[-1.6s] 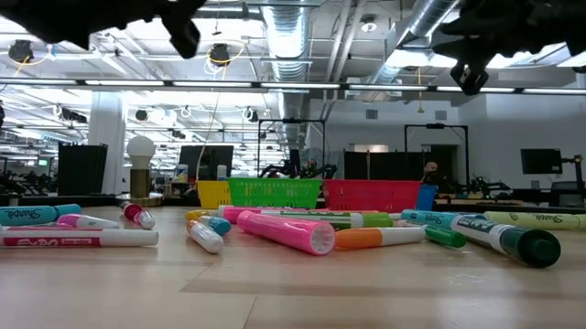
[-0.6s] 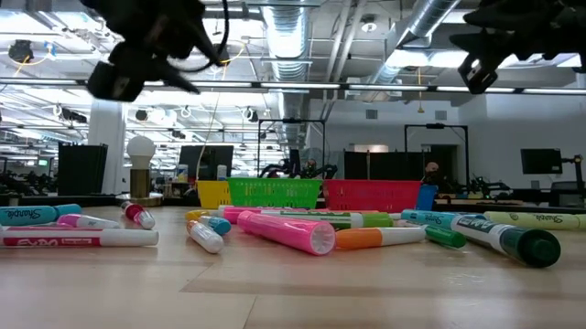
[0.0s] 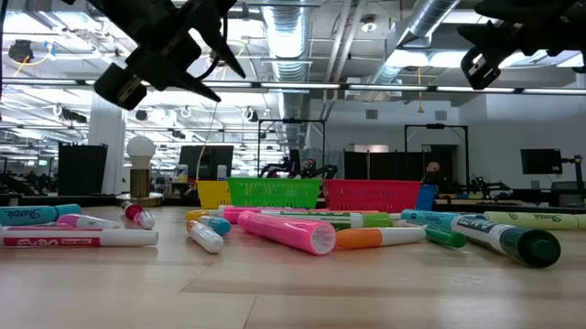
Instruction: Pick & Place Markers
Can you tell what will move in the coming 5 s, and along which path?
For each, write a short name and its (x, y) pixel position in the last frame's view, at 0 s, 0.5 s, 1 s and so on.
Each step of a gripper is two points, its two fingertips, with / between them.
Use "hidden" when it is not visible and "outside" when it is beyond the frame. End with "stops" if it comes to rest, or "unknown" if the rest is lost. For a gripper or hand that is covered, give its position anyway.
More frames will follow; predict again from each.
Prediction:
robot's left gripper: (223, 99)/(243, 76) (195, 91)/(219, 74) (139, 140)/(174, 129) (123, 179)/(160, 173) (127, 196)/(163, 191) (119, 222)/(156, 219) (136, 221)/(170, 217) (137, 220)/(169, 216) (149, 218)/(157, 217) (157, 192)/(159, 191) (178, 174)/(178, 174)
robot's right gripper: (472, 15)/(459, 30) (472, 15)/(459, 30) outside outside outside outside outside stops

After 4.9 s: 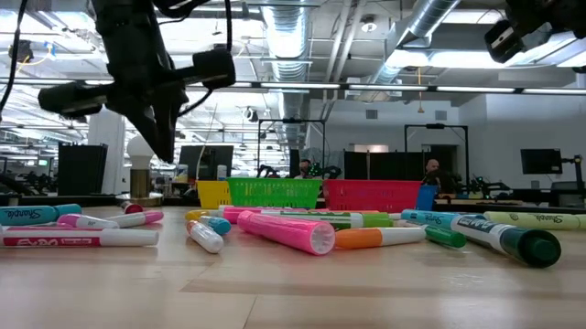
white marker with pink cap: (135, 220) (135, 220) (135, 220) (135, 220) (135, 219) (135, 218) (165, 181) (240, 90) (276, 57) (289, 46) (291, 41)
robot's left gripper: (169, 165)/(169, 165) (157, 183)/(178, 178) (140, 203)/(175, 197) (136, 225)/(166, 222) (142, 235)/(152, 234) (144, 222)/(154, 221) (150, 210)/(161, 209) (237, 100)/(245, 93) (284, 63)/(289, 55) (288, 56)/(293, 47) (290, 52)/(295, 43)
robot's right gripper: outside outside outside outside outside outside outside outside (403, 39)/(399, 53) (347, 18)/(339, 57) (305, 22)/(300, 63)

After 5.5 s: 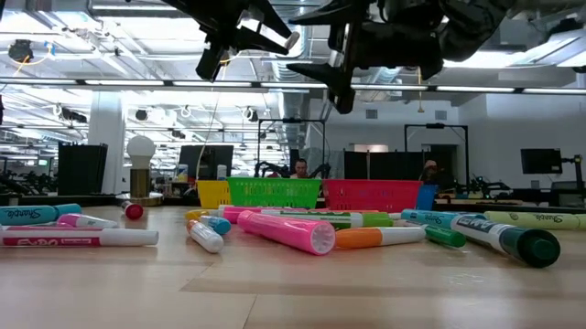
white marker with pink cap: (292, 40) (292, 41) (291, 41) (288, 38) (287, 37) (289, 38) (291, 40) (293, 43) (316, 62) (368, 106) (385, 121)
robot's left gripper: (290, 52)/(295, 43) (290, 52)/(295, 43) (290, 52)/(294, 43) (290, 52)/(294, 43) (290, 48)/(295, 39) (289, 49)/(294, 39) (289, 49)/(294, 39) (285, 57)/(295, 36) (272, 34)/(283, 7) (251, 49)/(263, 25) (245, 72)/(257, 53)
robot's right gripper: (291, 28)/(289, 65) (290, 23)/(288, 53) (288, 27)/(287, 51) (258, 38)/(258, 48) (269, 30)/(268, 36) (270, 29)/(269, 33) (272, 31)/(272, 31) (273, 38)/(273, 38) (279, 55)/(279, 55) (352, 125)/(352, 125) (374, 138)/(374, 138)

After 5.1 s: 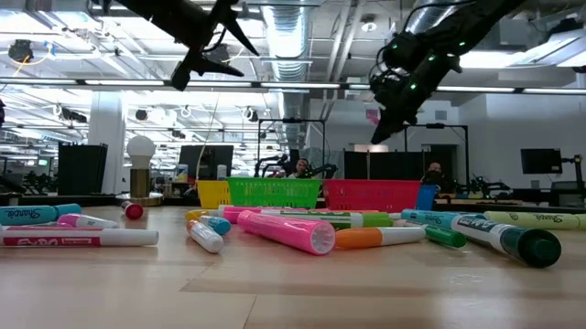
white marker with pink cap: (386, 122) (386, 162) hidden hidden hidden hidden hidden hidden hidden hidden hidden
robot's left gripper: (246, 75)/(257, 56) (246, 78)/(257, 60) (245, 79)/(256, 62) (245, 79)/(256, 63) (252, 72)/(263, 54) (256, 46)/(264, 22) (241, 31)/outside (124, 137)/(138, 108) (101, 160)/(87, 142) (111, 195)/(79, 190) (95, 232)/(61, 234)
robot's right gripper: (373, 143)/(373, 143) (385, 179)/(385, 179) (392, 196)/(392, 196) (391, 196)/(391, 196) (370, 113)/(370, 116) (408, 26)/(405, 31) (432, 4)/(426, 11) (425, 18)/(419, 26) (421, 21)/(416, 29) stops

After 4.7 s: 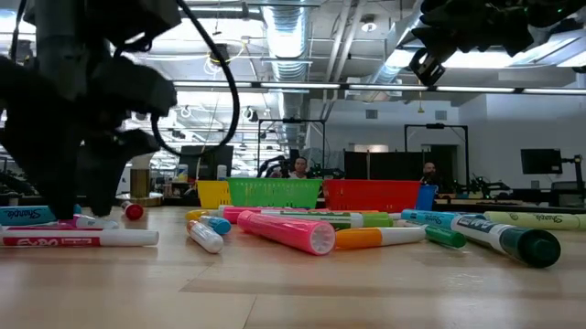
white marker with magenta cap: (88, 222) (88, 222) (93, 222) (140, 173) (193, 118) (229, 86) (266, 55) (287, 36) (286, 37) (285, 38) (287, 50)
robot's left gripper: (101, 219)/(67, 220) (88, 233)/(60, 235) (72, 235)/(65, 235) (96, 197)/(91, 196) (207, 110)/(208, 106) (276, 50)/(278, 44) (282, 45)/(284, 38) (283, 42)/(285, 36) (282, 44)/(284, 37) (282, 45)/(284, 39) (280, 49)/(286, 31)
robot's right gripper: (419, 23)/(414, 31) (419, 24)/(414, 31) (419, 23)/(414, 31) (419, 24)/(414, 31) (404, 25)/(401, 33) (355, 18)/(348, 36) (310, 9)/(301, 40) (286, 24)/(280, 53) (279, 26)/(275, 42) (277, 32)/(277, 34) (277, 37)/(277, 38)

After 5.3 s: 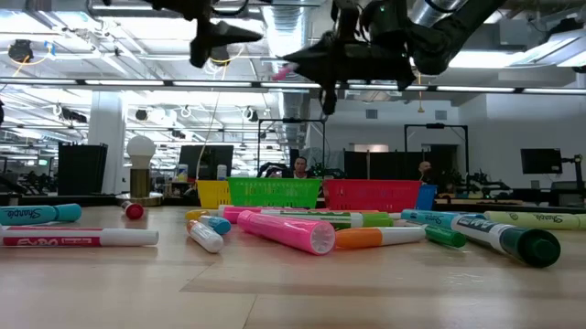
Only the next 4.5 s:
white marker with magenta cap: (290, 67) (344, 99) (384, 129) hidden hidden hidden hidden hidden hidden hidden
robot's left gripper: (262, 39)/(270, 6) (242, 45)/(251, 22) (243, 63)/(254, 47) (241, 63)/(252, 49) (241, 64)/(252, 49) (241, 64)/(252, 49) (241, 64)/(252, 50) (241, 64)/(252, 49) (245, 61)/(255, 44) (250, 51)/(256, 27)
robot's right gripper: (284, 60)/(284, 61) (337, 93)/(337, 94) (376, 128)/(376, 128) (385, 179)/(385, 179) (387, 193)/(386, 193) (386, 194)/(385, 193) (383, 188)/(382, 186) (358, 103)/(357, 105) (395, 18)/(392, 23) (424, 11)/(421, 16)

